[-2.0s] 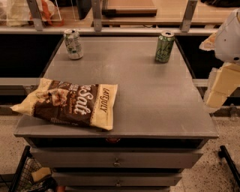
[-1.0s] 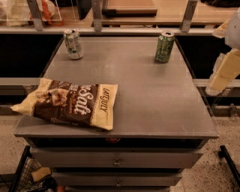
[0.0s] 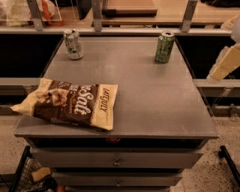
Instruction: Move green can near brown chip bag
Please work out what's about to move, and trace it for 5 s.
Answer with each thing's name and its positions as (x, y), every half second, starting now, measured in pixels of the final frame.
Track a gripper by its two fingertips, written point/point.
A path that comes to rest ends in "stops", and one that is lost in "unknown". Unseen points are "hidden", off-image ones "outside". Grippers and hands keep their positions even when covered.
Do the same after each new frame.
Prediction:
green can: (165, 47) (165, 47) (165, 47) (165, 47) (165, 47) (165, 47) (165, 47) (165, 47) (165, 47) (160, 47) (158, 44)
robot gripper: (210, 81)/(222, 27) (211, 74)/(223, 24) (208, 70)/(217, 24) (201, 68)/(209, 26) (188, 69)/(195, 32) (176, 69)/(185, 36) (166, 67)/(180, 37) (159, 64)/(175, 36) (153, 60)/(169, 37) (153, 54)/(163, 39) (153, 49)/(161, 37)

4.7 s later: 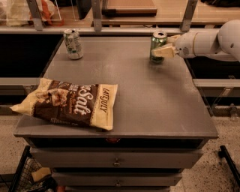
green can: (158, 48) (157, 42) (156, 37) (151, 43) (143, 52) (142, 62) (142, 72) (139, 81) (134, 90) (131, 95) (129, 98)
robot gripper: (153, 52)/(161, 40) (153, 48)/(161, 35) (152, 43)/(160, 29) (147, 49)/(155, 34) (140, 60)/(147, 42) (141, 70)/(147, 50) (141, 81)/(146, 58) (139, 91)/(143, 67) (135, 100)/(138, 74) (131, 106)/(135, 79) (129, 109)/(132, 82)

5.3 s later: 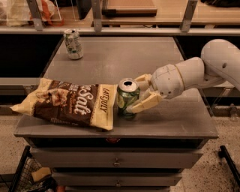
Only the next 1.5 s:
robot gripper: (128, 109)/(131, 83) (132, 115)/(125, 78) (142, 121)/(127, 72) (152, 113)/(137, 63)

